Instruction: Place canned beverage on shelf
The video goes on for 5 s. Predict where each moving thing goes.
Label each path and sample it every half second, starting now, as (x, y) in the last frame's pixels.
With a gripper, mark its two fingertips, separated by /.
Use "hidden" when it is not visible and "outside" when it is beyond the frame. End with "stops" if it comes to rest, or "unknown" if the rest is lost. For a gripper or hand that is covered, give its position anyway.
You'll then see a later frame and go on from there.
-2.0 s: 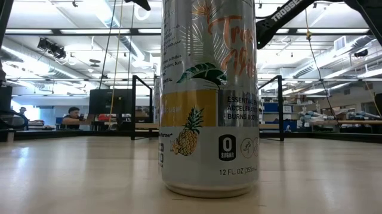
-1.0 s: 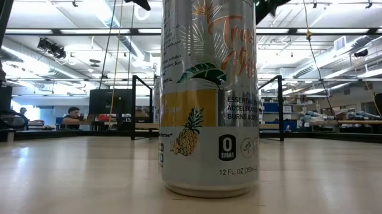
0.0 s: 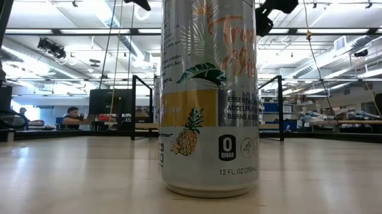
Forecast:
red beverage can: hidden hidden hidden hidden hidden (251, 73) (255, 91) (252, 100) (254, 102) stops
robot's right gripper: (261, 1)/(242, 32) (246, 32)/(225, 56) (239, 66)/(220, 82) (233, 64)/(220, 74) (236, 19)/(229, 27) (247, 48)/(247, 52) (252, 74)/(253, 78) (247, 87)/(247, 90) (249, 86)/(250, 88) stops

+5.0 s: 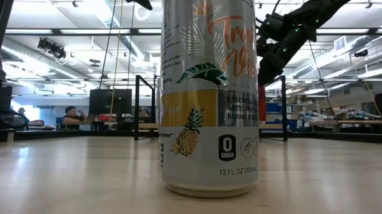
robot's left gripper: (151, 10)/outside (151, 10)/outside (151, 10)/outside (151, 10)/outside (152, 10)/outside (156, 8)/outside (156, 8)/outside (157, 8)/outside stops
robot's right gripper: (251, 87)/(252, 89) (244, 70)/(248, 73) (282, 30)/(280, 50) outside/(325, 21) outside outside outside outside outside (349, 35)/(323, 55) (231, 39)/(229, 44)

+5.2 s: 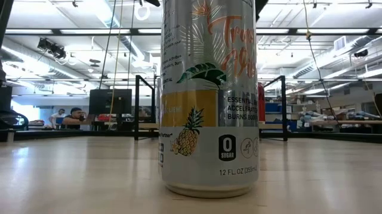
robot's left gripper: (159, 7)/outside (158, 7)/outside (158, 7)/outside (159, 7)/outside (159, 7)/outside (159, 7)/outside (159, 7)/outside (159, 7)/outside (159, 7)/outside (157, 8)/outside (149, 11)/outside
robot's right gripper: (226, 37)/(226, 41) (228, 59)/(229, 62) (228, 81)/(227, 84) (228, 83)/(228, 87) (227, 83)/(227, 87) (227, 89)/(227, 92) (229, 89)/(229, 93) (226, 91)/(225, 94) (228, 81)/(227, 85) (225, 54)/(224, 62) (227, 44)/(223, 58)

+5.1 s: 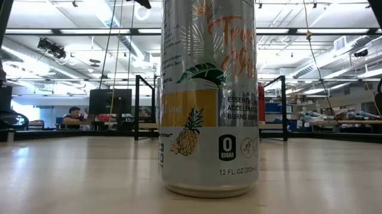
robot's left gripper: (150, 9)/outside outside outside (98, 26)/(98, 2) (89, 35)/(83, 0) outside outside outside outside outside (44, 100)/(41, 89)
robot's right gripper: (228, 33)/(224, 54) outside/(236, 30) outside/(242, 26) outside/(229, 26) outside/(230, 27) outside/(227, 26) outside/(222, 25) outside/(216, 22) outside/(215, 22) outside/(212, 20) outside/(212, 20)

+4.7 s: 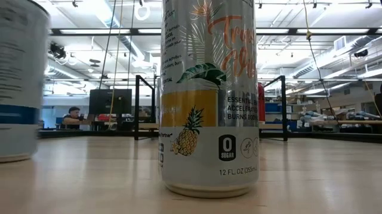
white and blue Celsius can: (13, 80) (73, 92) (112, 115) (135, 129) (137, 130) (139, 130) (139, 123) (142, 114) hidden hidden hidden
robot's left gripper: outside (70, 101)/(75, 93) (123, 99)/(131, 94) (123, 106)/(132, 103) (141, 111)/(155, 103) (136, 140)/(149, 135) (133, 144)/(143, 137) (153, 93)/(158, 71) outside outside outside
robot's right gripper: outside/(212, 20) outside/(212, 20) outside/(211, 20) outside/(211, 20) outside/(211, 19) outside/(211, 20) outside/(211, 20) outside/(221, 27) outside/(215, 7) outside outside

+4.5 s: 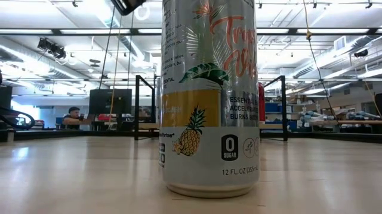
white and blue Celsius can: hidden hidden hidden hidden hidden (136, 6) (162, 27) (175, 39) hidden hidden (257, 91)
robot's left gripper: outside outside outside outside outside outside (156, 26)/outside (155, 27)/outside (155, 29)/(147, 0) (156, 34)/(151, 9) (156, 34)/(151, 9)
robot's right gripper: outside outside outside outside outside outside outside/(173, 2) (191, 31)/(191, 34) (208, 50)/(209, 54) (241, 41)/(238, 53) (261, 61)/(257, 73)

